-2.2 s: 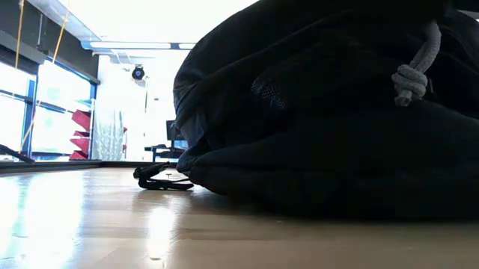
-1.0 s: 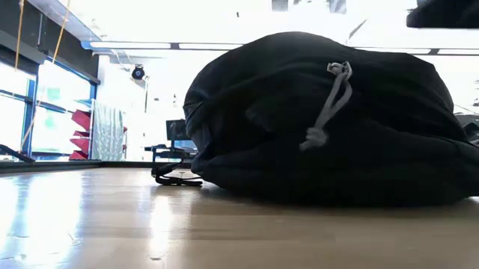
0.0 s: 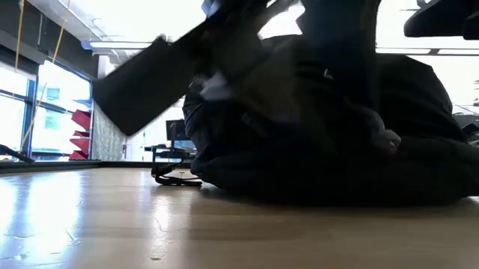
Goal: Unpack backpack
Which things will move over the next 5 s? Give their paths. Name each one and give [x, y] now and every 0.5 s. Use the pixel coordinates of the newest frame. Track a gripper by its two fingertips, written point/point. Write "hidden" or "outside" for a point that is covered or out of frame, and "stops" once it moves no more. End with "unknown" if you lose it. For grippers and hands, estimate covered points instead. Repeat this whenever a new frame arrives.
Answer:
black backpack: [328, 126] [328, 126] [328, 127] [331, 128] [337, 129] [337, 129] [337, 129] [339, 121] [341, 126] [343, 134] [344, 126]
robot's left gripper: [374, 89]/[340, 123] [392, 104]/[385, 113] [401, 17]/[401, 17] outside outside [446, 50]/[462, 58] [430, 96]/[412, 135] [414, 115]/[413, 117] [438, 60]/[438, 60] [441, 164]/[450, 176] [465, 143]/[466, 145]
robot's right gripper: [467, 28]/[409, 30] [462, 31]/[406, 33] [422, 60]/[384, 58] [371, 101]/[353, 102] [384, 114]/[384, 114] [386, 113]/[386, 113] [389, 117]/[389, 117] [391, 118]/[391, 118] [393, 115]/[392, 115] [394, 123]/[394, 123] [394, 123]/[393, 122]

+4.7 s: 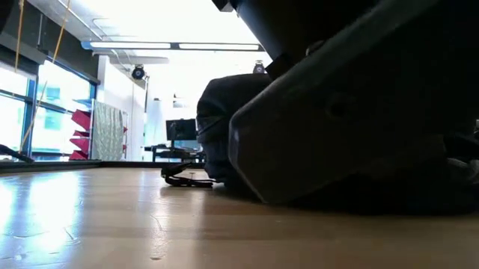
black backpack: [344, 136] [344, 120] [345, 117] [350, 122] [355, 123] [350, 114] [345, 113] [337, 114] [335, 130] [337, 132] [338, 133]
robot's left gripper: [442, 166]/[455, 183] outside [449, 71]/[449, 71] [420, 74]/[420, 74] [399, 85]/[399, 85] [395, 50]/[395, 50] [414, 47]/[414, 47] [440, 33]/[440, 33] [464, 28]/outside [428, 71]/[447, 82] [384, 82]/[385, 84]
robot's right gripper: [394, 123]/[393, 123] [394, 120]/[394, 120] [408, 124]/[401, 123] outside outside outside/[438, 79] [475, 96]/[433, 82] [447, 137]/[399, 115] [421, 147]/[417, 145] [426, 150]/[421, 147] [429, 151]/[424, 149]

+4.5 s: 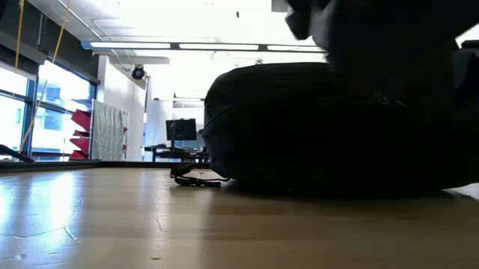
black backpack: [337, 132] [338, 133] [340, 134] [344, 134] [350, 133] [356, 132] [364, 129] [370, 122] [371, 120] [353, 108] [317, 92]
robot's left gripper: [428, 71]/[447, 82] [384, 82]/[385, 84] [219, 95]/[218, 95] [228, 91]/[228, 91] [409, 9]/[410, 9] outside outside outside [442, 50]/outside [371, 14]/[371, 14] outside
robot's right gripper: [426, 150]/[421, 147] [429, 151]/[424, 149] [452, 151]/[447, 149] [464, 157]/[449, 150] outside/[440, 94] outside/[461, 54] [472, 45]/[446, 44] outside outside outside [468, 63]/[468, 63]

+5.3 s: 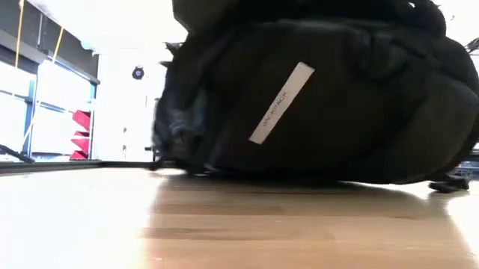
black backpack: [314, 93] [329, 100] [344, 107] [359, 114] [353, 104] [326, 90] [318, 96] [324, 107] [325, 112] [343, 125] [360, 138]
robot's left gripper: outside/[264, 1] [262, 66]/[262, 68] outside [438, 15]/[461, 24] [401, 24]/[401, 24] outside outside outside [247, 3]/[253, 4] [194, 131]/[196, 134] [331, 49]/[338, 47]
robot's right gripper: outside outside outside outside outside [468, 109]/[468, 109] [395, 97]/[395, 97] [401, 64]/[393, 55] outside [424, 159]/[396, 158] outside

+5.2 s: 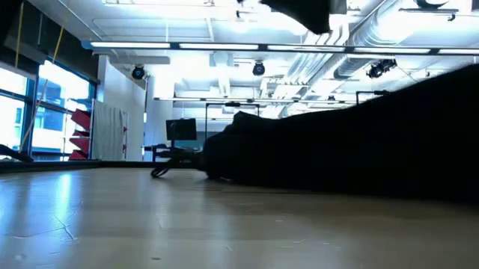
black backpack: [367, 143] [362, 144] [348, 148] [348, 148] [344, 155] [349, 151] [353, 146] stops
robot's left gripper: [316, 26]/[321, 25] [280, 123]/[282, 123] outside [288, 49]/[289, 49] [267, 129]/[267, 129] [345, 108]/[345, 107] outside outside [173, 22]/[173, 22] [135, 39]/[135, 39] [119, 54]/[119, 53]
robot's right gripper: outside outside outside [475, 70]/[459, 67] [455, 168]/[445, 160] outside [465, 41]/[455, 44] [457, 44]/[449, 55] [415, 38]/[405, 49] [377, 78]/[371, 85] [371, 81]/[366, 87]

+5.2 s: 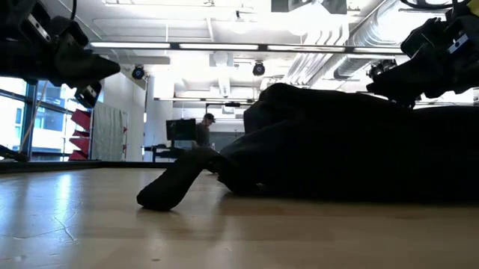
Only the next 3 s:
robot's left gripper: [118, 63]/[118, 63] [119, 64]/[119, 64] [118, 61]/[118, 61] [118, 61]/[118, 61] [126, 63]/[126, 63] [117, 54]/[117, 54] [114, 52]/[114, 52]
robot's right gripper: [372, 84]/[367, 90] [383, 77]/[377, 83] [390, 50]/[383, 58] [390, 53]/[383, 61] [382, 46]/[377, 53] [382, 50]/[377, 57] [382, 56]/[377, 63]

